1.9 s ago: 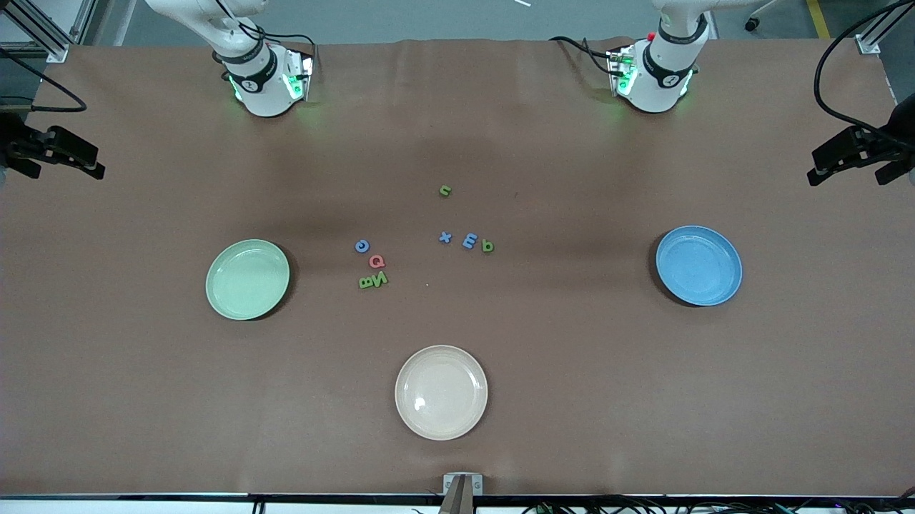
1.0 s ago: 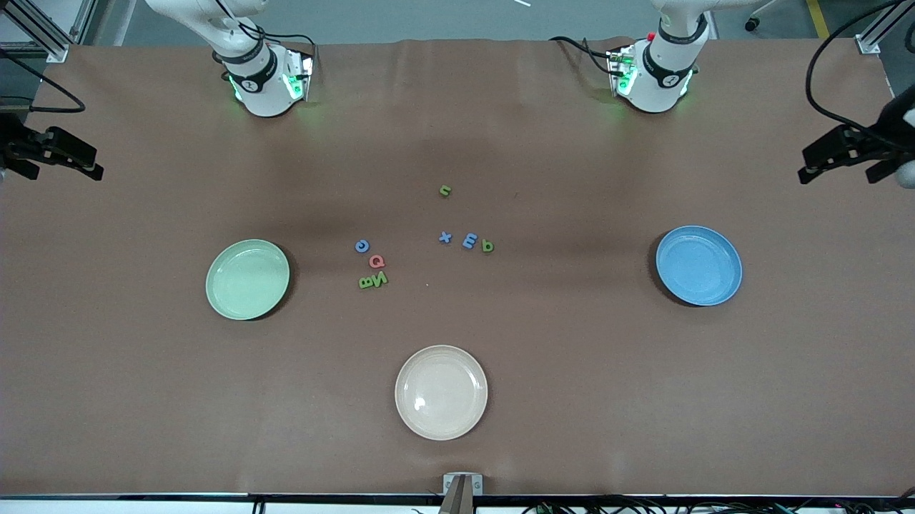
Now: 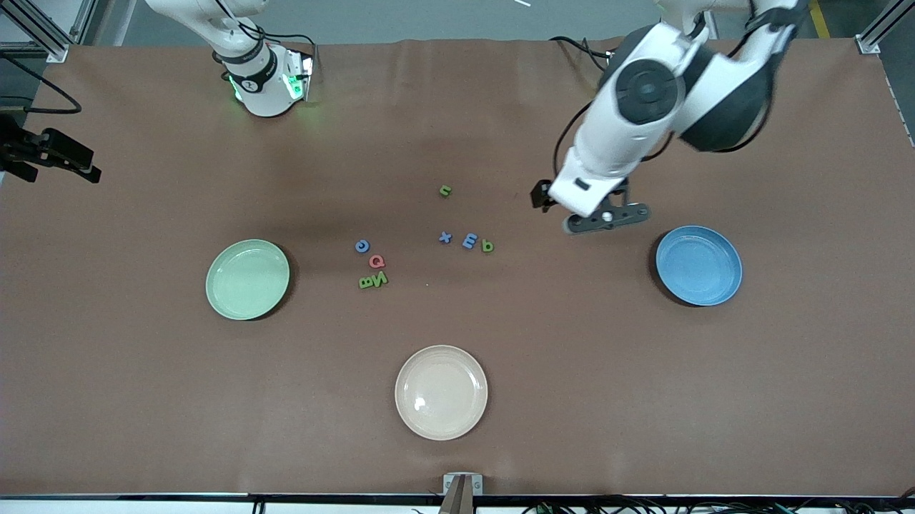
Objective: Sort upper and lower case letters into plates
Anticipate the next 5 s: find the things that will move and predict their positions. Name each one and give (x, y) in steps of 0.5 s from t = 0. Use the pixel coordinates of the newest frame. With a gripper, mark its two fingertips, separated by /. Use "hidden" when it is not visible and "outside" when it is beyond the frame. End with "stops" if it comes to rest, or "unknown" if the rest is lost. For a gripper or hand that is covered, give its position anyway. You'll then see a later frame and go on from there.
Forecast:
robot's left gripper: (545, 208)/(592, 200) (501, 238)/(540, 227) (483, 249)/(518, 238) (476, 243)/(508, 236) (479, 240)/(506, 234) (477, 242)/(504, 238) (477, 244)/(503, 240) (480, 244)/(498, 242) (483, 245)/(493, 243) (489, 252)/(499, 250) (538, 266)/(550, 263)
robot's right gripper: (39, 178)/(98, 178) (39, 176)/(97, 177) (62, 209)/(114, 212) (109, 261)/(156, 263) (191, 269)/(234, 279) (231, 268)/(268, 287) (252, 272)/(284, 297) (297, 269)/(323, 298) (335, 269)/(354, 299) (354, 275)/(368, 301) (359, 277)/(370, 299)

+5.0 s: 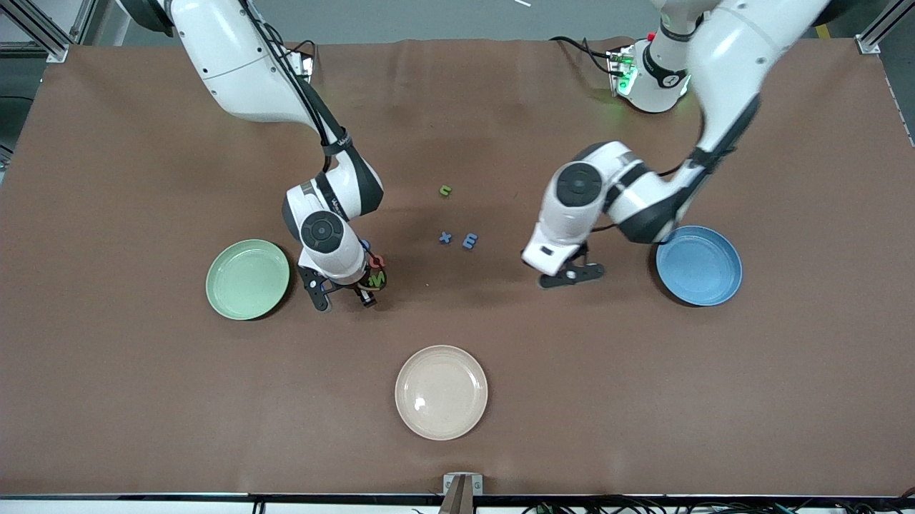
green letter B: (366, 283) hidden hidden (335, 288) hidden hidden hidden hidden (262, 263) hidden hidden
robot's left gripper: (540, 266)/(551, 263) (636, 256)/(648, 255) (683, 245)/(694, 244) (709, 251)/(720, 250) (709, 255)/(720, 254) (707, 257)/(720, 256) (680, 252)/(717, 250) (609, 240)/(647, 235) (534, 211)/(572, 216) (493, 206)/(526, 220) (469, 218)/(501, 233)
robot's right gripper: (359, 277)/(370, 299) (364, 280)/(373, 295) (365, 284)/(370, 293) (336, 290)/(342, 299) (306, 288)/(313, 297) (255, 280)/(263, 288) (255, 268)/(263, 274) (254, 262)/(262, 267) (249, 258)/(266, 270) (253, 257)/(285, 273) (325, 253)/(362, 259)

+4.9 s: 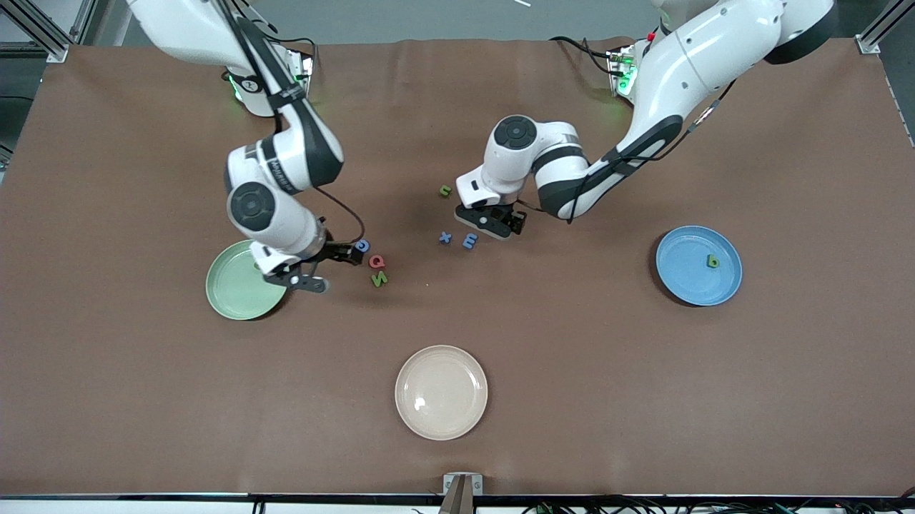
red letter Q: (376, 261) (376, 261) (376, 261) (376, 261) hidden hidden (359, 268) (333, 273) hidden (223, 272) (235, 271)
robot's left gripper: (473, 217)/(504, 231) (461, 224)/(490, 237) (460, 231)/(486, 242) (460, 236)/(481, 245) (462, 239)/(474, 243) (468, 245)/(478, 248) (518, 251)/(529, 252) (609, 249)/(620, 250) (668, 254)/(679, 256) (695, 261)/(707, 263) (691, 261)/(710, 263)
robot's right gripper: (317, 254)/(354, 261) (349, 256)/(386, 259) (360, 261)/(394, 262) (372, 256)/(398, 256) (369, 260)/(392, 260) (371, 263)/(385, 263) (360, 267)/(374, 268) (291, 274)/(306, 273) (239, 273)/(254, 271) (219, 274)/(233, 271) (229, 273)/(242, 270)

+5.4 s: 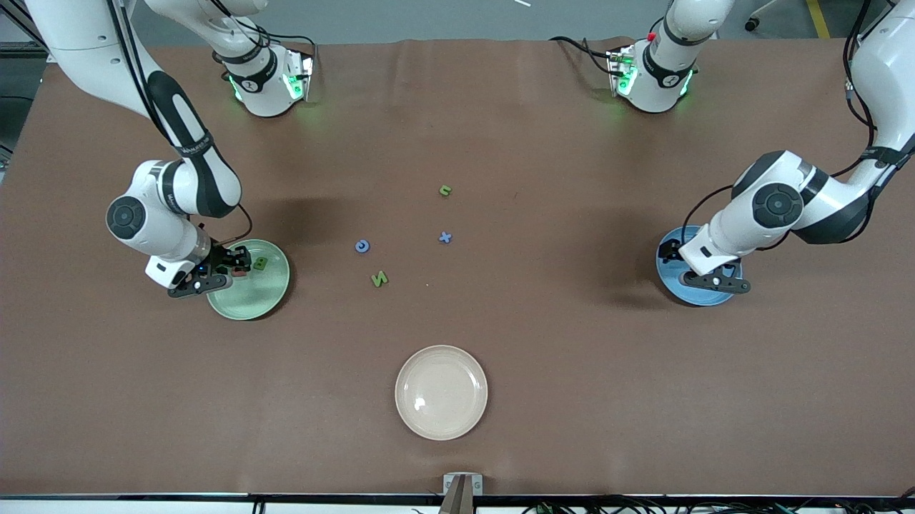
blue letter G: (362, 246) (362, 246) (362, 246) (362, 246) (362, 246) (362, 246) (362, 246) (356, 250) (317, 259) (289, 267) (273, 273)
robot's left gripper: (666, 257)/(704, 263) (594, 247)/(634, 248) (506, 237)/(544, 233) (458, 240)/(494, 233) (440, 241)/(474, 233) (431, 240)/(465, 232) (433, 234)/(456, 229) (434, 235)/(455, 230) (434, 238)/(455, 233) (434, 240)/(455, 235) (436, 241)/(449, 238)
robot's right gripper: (227, 273)/(247, 268) (224, 268)/(260, 263) (292, 253)/(328, 257) (339, 243)/(372, 250) (344, 245)/(374, 252) (350, 244)/(378, 250) (358, 245)/(376, 249) (358, 247)/(370, 250) (316, 255)/(330, 258) (277, 266)/(291, 267) (266, 272)/(279, 273)

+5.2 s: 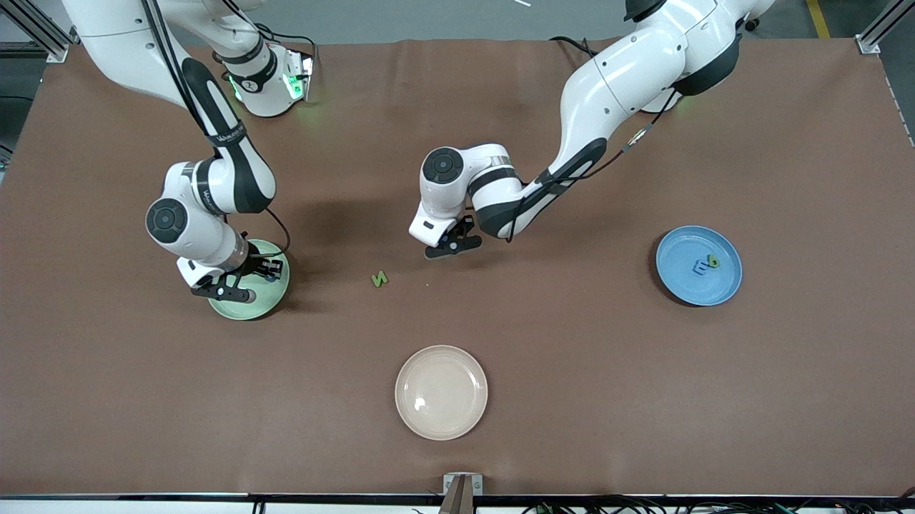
robot's left gripper: (436, 241)/(449, 238) (440, 246)/(452, 243) (472, 253)/(485, 249) (550, 251)/(563, 249) (631, 249)/(645, 248) (672, 247)/(686, 247) (692, 252)/(706, 252) (686, 250)/(706, 251) (662, 244)/(701, 245) (569, 216)/(607, 213) (485, 183)/(522, 177)
robot's right gripper: (265, 274)/(278, 275) (263, 275)/(276, 277) (265, 275)/(278, 277) (260, 276)/(283, 279) (256, 270)/(291, 276) (301, 263)/(337, 269) (346, 271)/(383, 268) (358, 282)/(392, 271) (364, 280)/(395, 270) stops

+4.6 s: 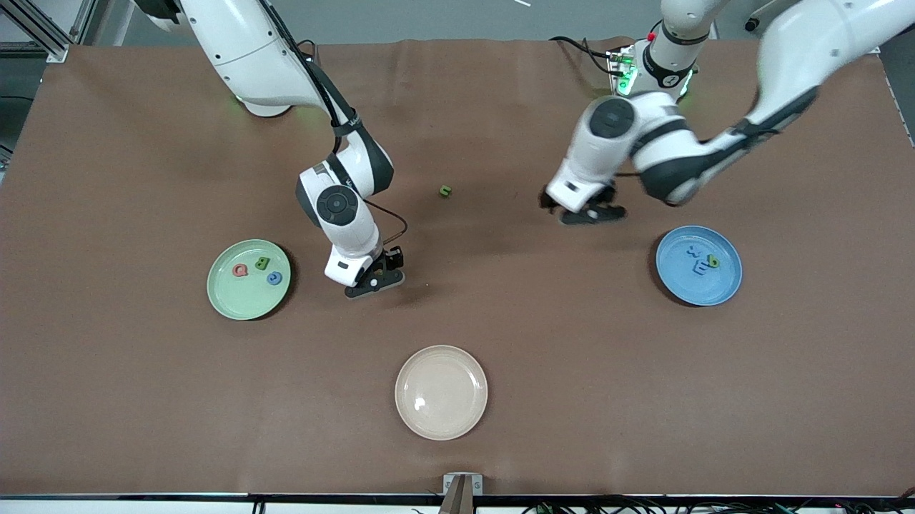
green letter N: hidden hidden hidden (352, 284) hidden hidden hidden hidden hidden (252, 290) (252, 290)
robot's left gripper: (555, 211)/(594, 207) (481, 183)/(517, 177) (446, 191)/(481, 184) (432, 194)/(466, 188) (428, 185)/(460, 180) (435, 188)/(460, 184) (434, 191)/(456, 187) (436, 190)/(453, 187) (439, 189)/(449, 187) (441, 199)/(452, 196) (502, 246)/(514, 242)
robot's right gripper: (368, 282)/(393, 273) (369, 283)/(391, 275) (374, 283)/(386, 278) (345, 286)/(358, 283) (272, 290)/(284, 284) (230, 293)/(242, 286) (238, 293)/(249, 286) (242, 293)/(254, 287) (232, 296)/(262, 279) (224, 284)/(259, 270) (207, 260)/(248, 253)

